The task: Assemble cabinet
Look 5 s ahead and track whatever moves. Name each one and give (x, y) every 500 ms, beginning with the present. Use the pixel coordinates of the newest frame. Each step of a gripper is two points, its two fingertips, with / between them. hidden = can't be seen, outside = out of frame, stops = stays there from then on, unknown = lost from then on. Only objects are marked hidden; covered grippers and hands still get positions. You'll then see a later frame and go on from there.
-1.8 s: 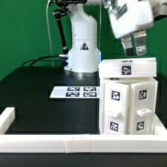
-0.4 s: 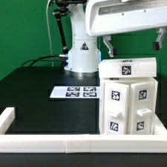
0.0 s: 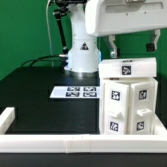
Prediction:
white cabinet top block: (128, 68) (128, 68) (128, 68) (128, 68) (131, 68) (130, 68) (130, 69) (130, 69) (131, 68) (131, 69) (130, 69)
gripper: (118, 57)/(148, 52) (125, 64)/(140, 58) (126, 71)/(137, 64) (126, 70)/(134, 65) (121, 69)/(140, 65) (118, 69)/(143, 67) (117, 69)/(143, 68) (119, 68)/(141, 68) (122, 67)/(136, 69) (126, 67)/(129, 70) (128, 67)/(126, 71)

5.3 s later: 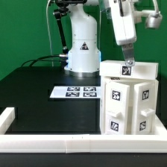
white cabinet door with handle: (117, 110) (117, 110) (117, 110) (117, 110) (117, 110) (117, 110) (117, 109) (117, 109) (116, 109) (112, 109) (112, 109)
white cabinet door with handle: (144, 110) (144, 110) (144, 110) (144, 110) (144, 110) (144, 110) (144, 109) (144, 109) (143, 109) (140, 109) (140, 109)
gripper: (129, 64)/(130, 68) (134, 59)/(135, 60) (126, 58)/(148, 58) (122, 58)/(157, 56) (119, 59)/(156, 55) (122, 61)/(148, 56) (124, 68)/(139, 61) (124, 71)/(136, 65) (121, 70)/(136, 65) (115, 71)/(138, 66) (114, 70)/(139, 67)

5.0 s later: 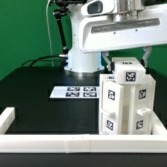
white cabinet door with handle: (140, 109) (144, 109) stops
gripper: (114, 70)/(139, 67) (118, 69)/(142, 68) (119, 69)/(140, 69) (122, 69)/(137, 69) (127, 69)/(132, 70) (131, 68)/(127, 71) (132, 65)/(128, 68) (135, 57)/(131, 58) (128, 58)/(143, 58) (124, 59)/(153, 57) (117, 61)/(154, 56)

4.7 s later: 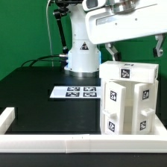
gripper: (121, 60)/(154, 56) (119, 62)/(154, 57) (122, 65)/(147, 57) (126, 70)/(137, 62) (124, 75)/(136, 66) (125, 74)/(134, 67) (119, 73)/(140, 68) (117, 72)/(142, 69) (117, 70)/(142, 70) (119, 70)/(140, 71) (122, 69)/(136, 72)

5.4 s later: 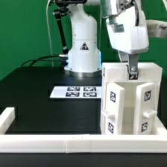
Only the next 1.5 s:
white cabinet door with handle: (114, 111) (111, 111) stops
gripper: (126, 69)/(133, 72) (128, 69)/(128, 73) (128, 67)/(129, 71) (131, 60)/(134, 64)

